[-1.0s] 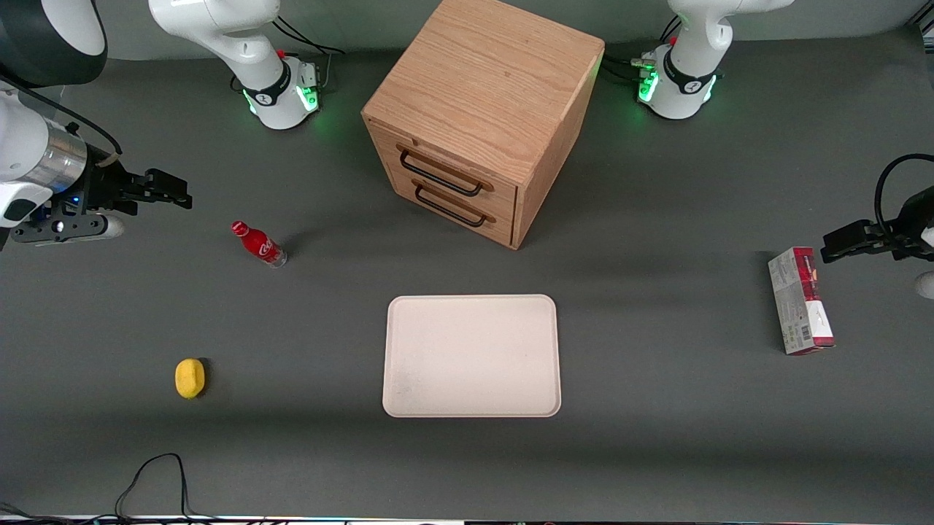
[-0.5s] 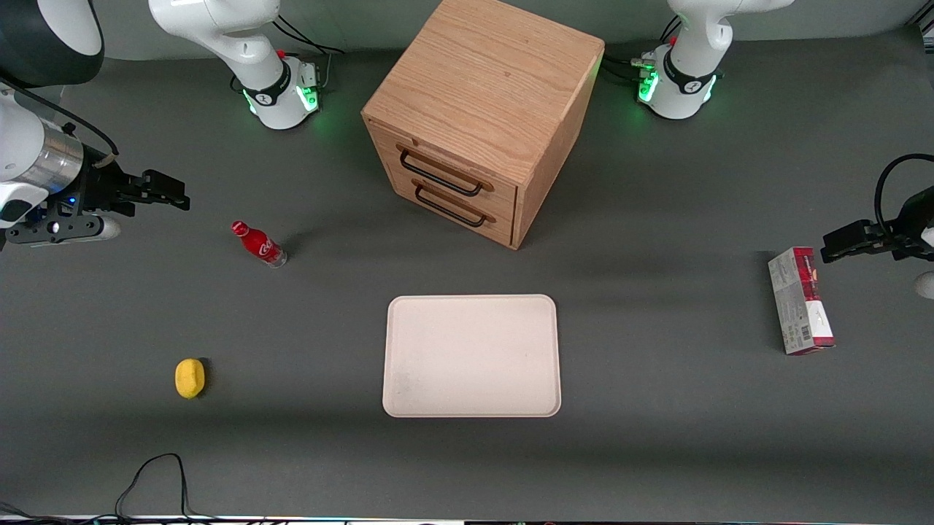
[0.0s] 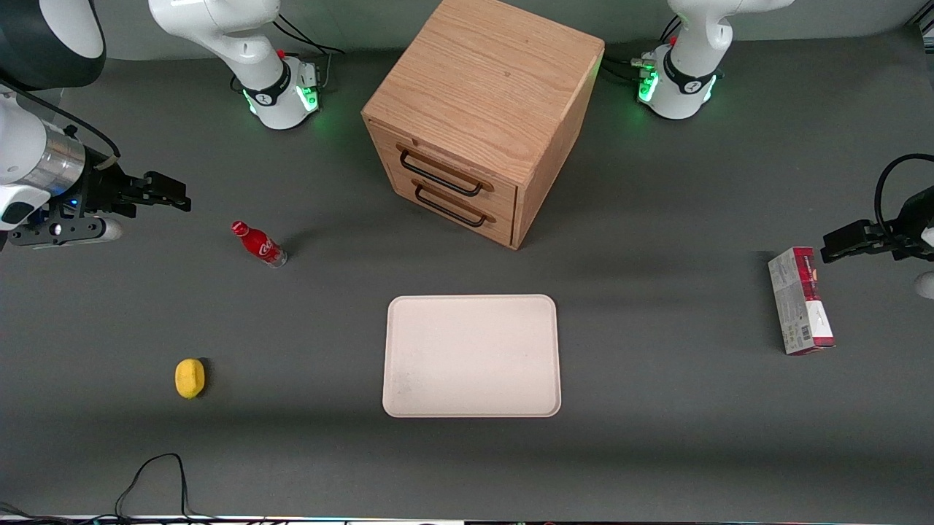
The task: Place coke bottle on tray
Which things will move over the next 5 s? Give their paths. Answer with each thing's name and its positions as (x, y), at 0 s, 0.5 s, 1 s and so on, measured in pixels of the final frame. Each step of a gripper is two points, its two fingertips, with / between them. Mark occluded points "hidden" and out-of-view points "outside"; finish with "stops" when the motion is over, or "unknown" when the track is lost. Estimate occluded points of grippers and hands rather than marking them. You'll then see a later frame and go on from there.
red coke bottle: (260, 245) (260, 245) (260, 245) (260, 245) (260, 245) (260, 245) (260, 245) (258, 245) (251, 245) (221, 235) (181, 232)
gripper: (138, 212)/(188, 206) (135, 212)/(186, 206) (128, 203)/(180, 197) (171, 213)/(216, 208) (212, 228)/(253, 223) (222, 229)/(261, 224) (223, 230)/(259, 226) (232, 232)/(253, 229) (236, 232)/(249, 230) (191, 221)/(206, 219) (142, 212)/(160, 210)

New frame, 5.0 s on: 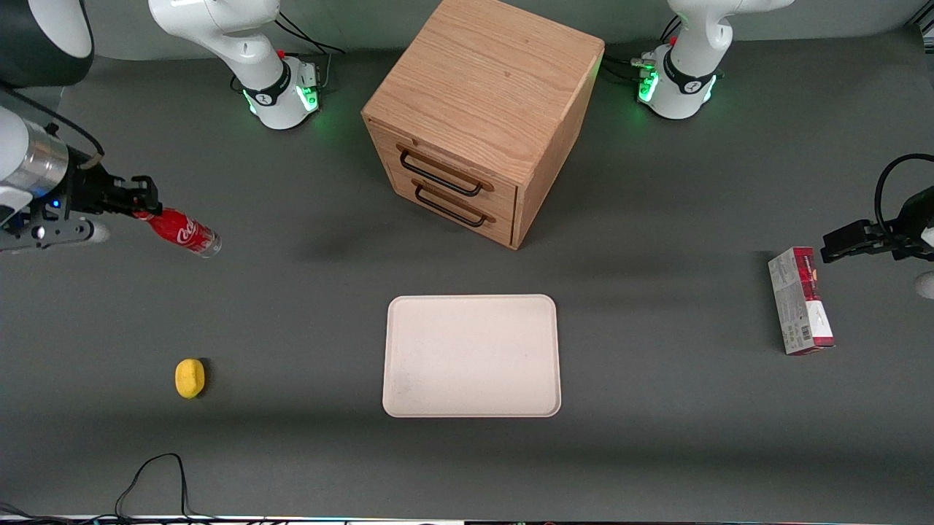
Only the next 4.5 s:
red coke bottle: (181, 232) (256, 298) (343, 354) (382, 376) (397, 387) stops
gripper: (142, 212)/(160, 210) (214, 284)/(232, 285) (315, 341)/(331, 344) (366, 357)/(381, 360) (382, 368)/(396, 371) (380, 368)/(398, 373) (366, 364)/(409, 376) (365, 365)/(409, 376) (328, 336)/(376, 344) (233, 275)/(282, 271)

